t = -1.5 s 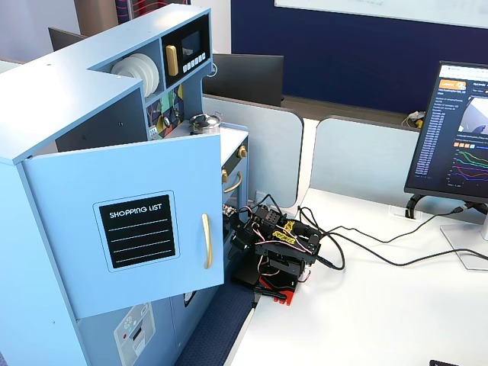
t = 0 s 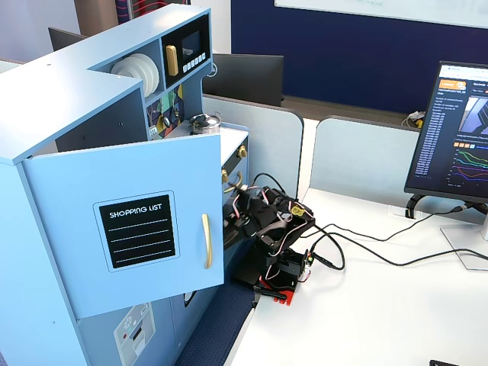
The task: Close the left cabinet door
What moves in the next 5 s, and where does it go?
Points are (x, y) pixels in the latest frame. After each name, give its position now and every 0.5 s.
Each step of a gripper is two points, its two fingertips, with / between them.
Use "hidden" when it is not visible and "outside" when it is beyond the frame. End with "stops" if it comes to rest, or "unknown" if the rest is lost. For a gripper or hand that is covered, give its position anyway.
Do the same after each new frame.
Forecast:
light blue cabinet door with shopping list: (135, 224) (135, 224) (135, 224) (135, 223) (130, 217) (116, 207) (105, 202) (101, 200) stops
black robot gripper: (213, 247)/(216, 253) (222, 254)/(229, 260) (232, 262)/(242, 267) (234, 267)/(247, 272) (203, 262)/(213, 268) (166, 238)/(172, 245) (150, 214)/(153, 221) (153, 213)/(156, 220) (177, 224)/(179, 230) (192, 226)/(192, 232) (210, 233)/(208, 239)

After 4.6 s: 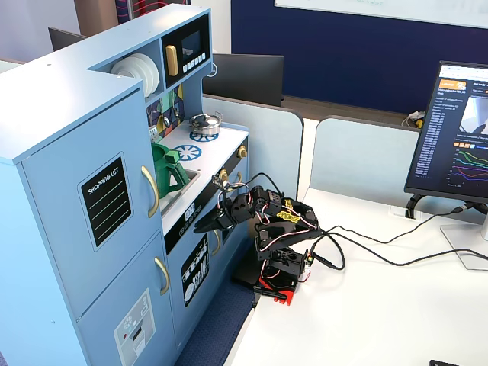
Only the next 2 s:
black robot gripper: (194, 226)/(194, 232) (214, 236)/(212, 241) (228, 248)/(226, 252) (231, 253)/(230, 257) (232, 253)/(230, 257)

